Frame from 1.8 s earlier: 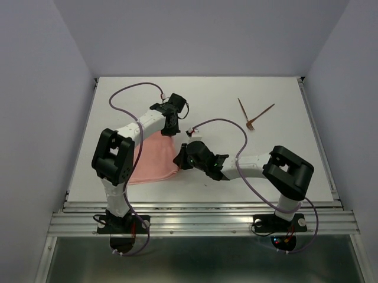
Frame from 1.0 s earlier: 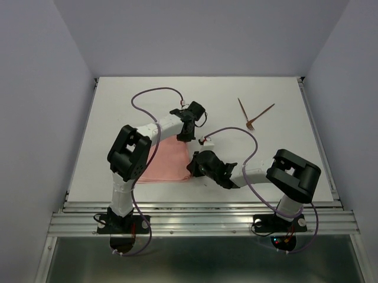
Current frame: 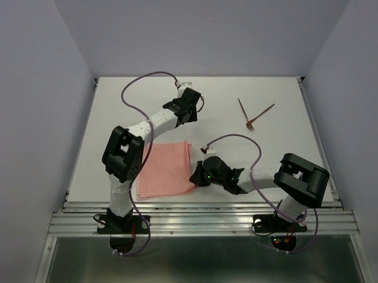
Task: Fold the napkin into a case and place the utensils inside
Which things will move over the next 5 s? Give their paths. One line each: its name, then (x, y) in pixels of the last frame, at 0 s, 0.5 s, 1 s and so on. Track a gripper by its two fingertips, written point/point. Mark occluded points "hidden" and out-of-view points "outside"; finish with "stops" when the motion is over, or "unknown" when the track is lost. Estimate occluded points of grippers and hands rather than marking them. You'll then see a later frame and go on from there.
pink cloth napkin: (165, 169) (177, 169) (185, 168) (185, 168) (186, 167) stops
robot's left gripper: (183, 117)/(191, 117) (181, 115)/(190, 114) (177, 116)/(186, 115) (161, 126)/(170, 124) (151, 143)/(159, 140) (154, 148)/(161, 146) (157, 142)/(164, 140) (153, 133)/(160, 131) (187, 127)/(194, 126) (202, 132)/(209, 132) (203, 137)/(210, 137)
robot's right gripper: (191, 178)/(191, 178) (204, 176)/(204, 176) (209, 175)/(213, 175) (216, 174)/(221, 174) (213, 183)/(213, 183) (215, 184)/(215, 184) (214, 168)/(217, 168) (214, 145)/(217, 146) (214, 143)/(215, 143) stops

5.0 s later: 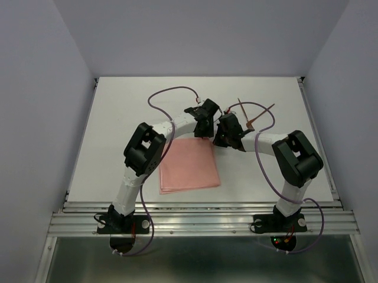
robot's left gripper: (203, 137)/(210, 137) (206, 138)/(206, 138) (209, 138)/(209, 138) (211, 140)/(211, 140) (215, 140)/(215, 140) (215, 140)/(215, 140) (216, 141)/(219, 141) (219, 144)/(219, 144) (221, 145)/(222, 145) (183, 119)/(184, 118) (170, 135)/(171, 134)
robot's right gripper: (215, 142)/(215, 142) (215, 142)/(215, 142) (214, 142)/(214, 142) (216, 143)/(216, 143) (217, 144)/(217, 144) (222, 143)/(223, 143) (227, 143)/(228, 143) (224, 148)/(225, 148) (224, 145)/(225, 145) (214, 147)/(222, 149) (215, 146)/(219, 147)

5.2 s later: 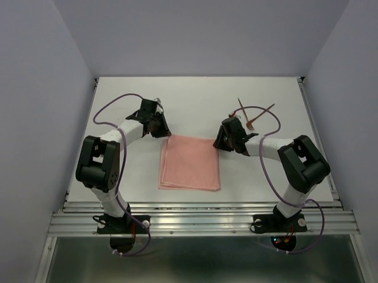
robot's left gripper: (169, 134)/(171, 134) (165, 137)/(171, 135) (165, 142)/(167, 141) (168, 140)/(168, 140) stops
robot's right gripper: (215, 144)/(219, 145) (220, 142)/(220, 142) (219, 141)/(219, 141) (212, 136)/(220, 136) (193, 148)/(199, 147) (214, 172)/(216, 172) (221, 172)/(223, 172) (187, 172)/(191, 171) (169, 171)/(172, 169) (167, 178)/(168, 177) (168, 182)/(169, 181)

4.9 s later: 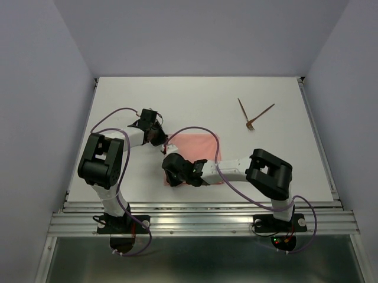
pink cloth napkin: (193, 160) (193, 159) (193, 159) (196, 152) stops
robot's left gripper: (168, 140)/(168, 140) (168, 140)/(168, 140) (168, 140)/(168, 140) (170, 136)/(170, 136) (171, 132)/(171, 132) (170, 133)/(170, 133) (162, 130)/(169, 126) (140, 124)/(147, 119) (131, 133)/(139, 127) (127, 136)/(135, 131) (131, 137)/(144, 129)
robot's right gripper: (167, 181)/(168, 180) (175, 173)/(182, 170) (210, 169)/(216, 169) (217, 164)/(222, 165) (222, 156)/(225, 156) (224, 165)/(224, 165) (215, 147)/(216, 147) (173, 132)/(188, 130) (164, 132)/(179, 129) (171, 132)/(174, 132) (177, 139)/(177, 139)

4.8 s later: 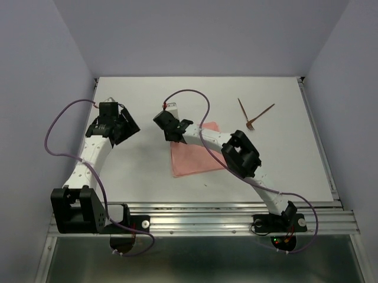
pink cloth napkin: (198, 150) (199, 152) (200, 155) (200, 156) (201, 157) (200, 157) (199, 158) stops
robot's left gripper: (127, 137)/(138, 130) (143, 140)/(155, 131) (155, 148)/(166, 138) (161, 151)/(169, 141) (165, 150)/(172, 141) (172, 147)/(173, 145) (170, 149)/(170, 149) (168, 149)/(168, 149) (168, 149)/(168, 149) (167, 149)/(167, 149) (166, 146)/(167, 146)
robot's right gripper: (173, 134)/(173, 134) (172, 144)/(172, 144) (169, 149)/(169, 149) (167, 147)/(167, 147) (169, 151)/(169, 151) (168, 151)/(168, 151) (166, 150)/(179, 144) (165, 164)/(177, 153) (167, 160)/(178, 151) (169, 156)/(175, 150) (170, 151)/(170, 151)

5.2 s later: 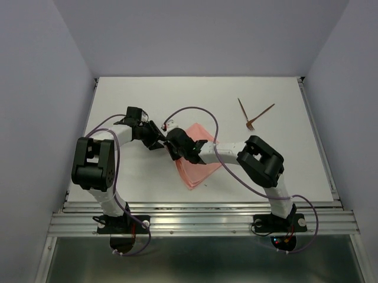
pink cloth napkin: (196, 156) (199, 154) (198, 153) (197, 152) stops
robot's left gripper: (164, 146)/(168, 141) (159, 140)/(164, 135) (166, 140)/(166, 140) (168, 144)/(168, 144) (170, 147)/(170, 147) (173, 151)/(173, 151) (173, 150)/(173, 150) (173, 149)/(173, 149) (174, 145)/(174, 145) (176, 136)/(176, 136) (179, 140)/(179, 140)
robot's right gripper: (171, 151)/(171, 151) (170, 152)/(170, 152) (170, 157)/(170, 157) (172, 158)/(172, 158) (173, 157)/(173, 157) (171, 154)/(176, 156) (185, 157)/(196, 156) (191, 168)/(201, 166) (196, 170)/(196, 170) (193, 169)/(193, 169) (192, 166)/(192, 166)

